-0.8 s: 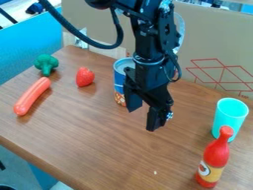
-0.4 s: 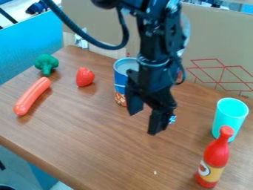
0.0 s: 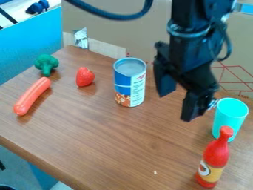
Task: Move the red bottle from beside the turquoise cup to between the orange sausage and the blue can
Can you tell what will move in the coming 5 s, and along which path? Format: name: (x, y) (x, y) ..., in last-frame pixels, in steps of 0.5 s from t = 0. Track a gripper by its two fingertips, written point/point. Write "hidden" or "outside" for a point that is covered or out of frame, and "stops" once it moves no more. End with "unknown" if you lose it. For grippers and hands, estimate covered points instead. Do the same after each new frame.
red bottle with yellow label: (214, 159) (214, 159) (214, 159) (214, 159) (212, 158) (194, 146) (133, 125) (94, 110) (87, 108) (81, 111) (81, 111)
black robot gripper: (168, 93)/(188, 118) (188, 107)/(209, 136) (203, 119)/(224, 150) (209, 130)/(228, 157) (212, 138)/(223, 152) (191, 125)/(202, 138) (126, 107)/(136, 116) (86, 94)/(95, 100) (81, 92)/(89, 97) (82, 94)/(91, 101) (120, 89)/(132, 102)

